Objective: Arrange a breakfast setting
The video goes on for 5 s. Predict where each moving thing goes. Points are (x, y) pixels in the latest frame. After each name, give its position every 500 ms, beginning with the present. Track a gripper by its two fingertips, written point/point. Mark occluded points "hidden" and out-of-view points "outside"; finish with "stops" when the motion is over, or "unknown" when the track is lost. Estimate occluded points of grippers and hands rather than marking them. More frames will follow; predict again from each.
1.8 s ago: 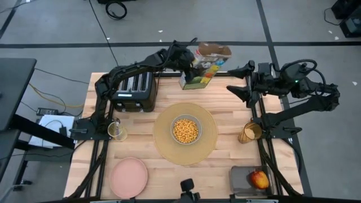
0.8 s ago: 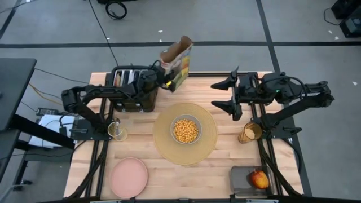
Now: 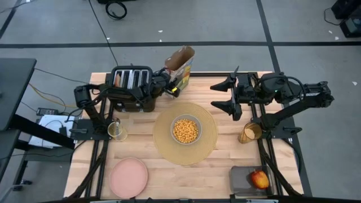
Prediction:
red apple: (259, 180) (259, 180) (259, 180) (259, 180) (259, 180) (259, 180) (259, 181) (259, 182) (259, 182) (257, 179) (238, 163)
robot's left gripper: (173, 77)/(177, 80) (167, 73)/(175, 79) (162, 76)/(169, 85) (154, 95)/(157, 107) (153, 109)/(154, 122) (153, 110)/(154, 123) (152, 115)/(152, 127) (152, 111)/(153, 124) stops
robot's right gripper: (210, 103)/(209, 89) (208, 110)/(209, 96) (205, 111)/(206, 97) (198, 141)/(198, 127) (232, 182)/(243, 173) (254, 190)/(267, 181) (254, 184)/(267, 175) (249, 188)/(261, 179) (256, 189)/(263, 175) (254, 184)/(259, 170) (256, 191)/(258, 177)

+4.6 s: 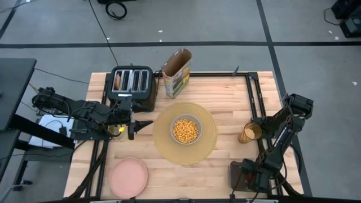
red apple: (257, 179) (234, 159) (210, 140) (187, 120) (183, 115) (179, 116) (178, 115) stops
robot's left gripper: (151, 109)/(153, 121) (152, 110)/(154, 123) (162, 114)/(163, 128) (169, 107)/(167, 120) (177, 110)/(177, 125) (177, 107)/(178, 122) (177, 106)/(178, 118) (177, 106)/(178, 119) (178, 107)/(179, 113) (178, 111)/(179, 114) (179, 109)/(179, 111)
robot's right gripper: (254, 183)/(259, 170) (257, 192)/(258, 177) (221, 164)/(222, 148) (183, 131)/(184, 113) (180, 125)/(179, 107) (176, 125)/(175, 108) (176, 122)/(175, 105) stops

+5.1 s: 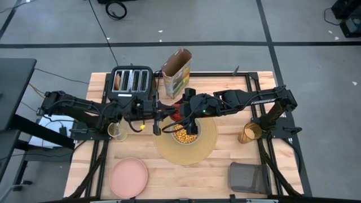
red apple: (178, 113) (175, 110) (172, 107) (169, 106) (168, 108) (168, 110) stops
robot's left gripper: (179, 110)/(179, 111) (179, 109)/(179, 110) (173, 103)/(174, 104) (170, 105)/(171, 105) (167, 103)/(167, 104) (172, 106)/(172, 107) (172, 107)/(173, 107) (172, 107)/(172, 108) (170, 105)/(174, 109) (170, 102)/(173, 108) (158, 91)/(161, 99)
robot's right gripper: (175, 121)/(175, 104) (174, 122)/(174, 104) (185, 114)/(188, 94) (188, 113)/(193, 96) (187, 117)/(192, 100) (186, 119)/(192, 104) (186, 118)/(192, 104) (186, 118)/(192, 104) (185, 119)/(191, 104) (197, 118)/(204, 105) (224, 134)/(236, 125)

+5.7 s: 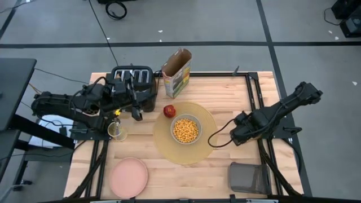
amber drinking glass: (250, 133) (249, 131) (242, 125) (217, 110) hidden hidden hidden hidden hidden (204, 105) (204, 105)
robot's left gripper: (156, 84)/(158, 93) (155, 83)/(156, 92) (145, 98)/(144, 108) (140, 106)/(138, 116) (140, 114)/(139, 122) (140, 114)/(139, 122) (139, 120)/(137, 128) (131, 164)/(130, 168) (123, 195)/(125, 199) (138, 187)/(143, 192) (139, 186)/(144, 190)
robot's right gripper: (242, 139)/(252, 133) (243, 138)/(247, 135) (244, 134)/(244, 133) (219, 114)/(219, 114) (210, 111)/(210, 111) (210, 111)/(209, 110) (208, 111)/(206, 107) (195, 113)/(195, 106) (189, 116)/(189, 108) (214, 143)/(214, 135) (241, 170)/(239, 160)

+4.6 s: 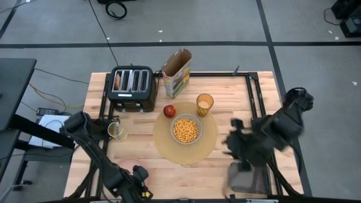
pink plate: (129, 178) (131, 176) (134, 174) (151, 165) (161, 156) (164, 155) stops
robot's left gripper: (140, 187)/(145, 192) (140, 186)/(144, 190) (142, 185)/(142, 186) (147, 180)/(147, 181) (152, 169)/(152, 169) (156, 170)/(155, 172) (158, 171)/(157, 177) (139, 99)/(144, 103) (112, 80)/(120, 79) (111, 78)/(118, 77) (113, 80)/(120, 79)
robot's right gripper: (222, 152)/(221, 144) (242, 170)/(240, 161) (240, 163)/(239, 154) (231, 150)/(231, 142) (225, 145)/(227, 137) (225, 146)/(227, 138) (227, 148)/(227, 140) (224, 146)/(225, 136) (208, 128)/(211, 117) (205, 126)/(208, 115) (205, 126)/(208, 115)

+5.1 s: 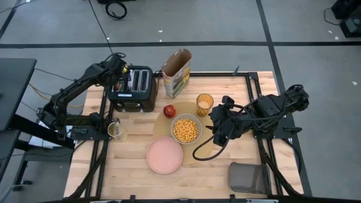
bagel half: hidden hidden hidden hidden (132, 87) (152, 128) (161, 155) (163, 156) (165, 158) stops
robot's left gripper: (113, 80)/(119, 79) (116, 81)/(120, 81) (116, 80)/(118, 80) (112, 68)/(114, 68) (129, 79)/(131, 80) (151, 126)/(152, 128) (163, 155)/(164, 158) (167, 155)/(168, 157) (165, 150)/(166, 153) (159, 144)/(162, 149) (124, 119)/(132, 121)
robot's right gripper: (205, 126)/(208, 116) (206, 130)/(209, 119) (207, 130)/(210, 119) (207, 131)/(210, 120) (208, 132)/(210, 121) (213, 137)/(214, 125) (219, 150)/(219, 138) (224, 166)/(224, 154) (223, 164)/(223, 153) stops

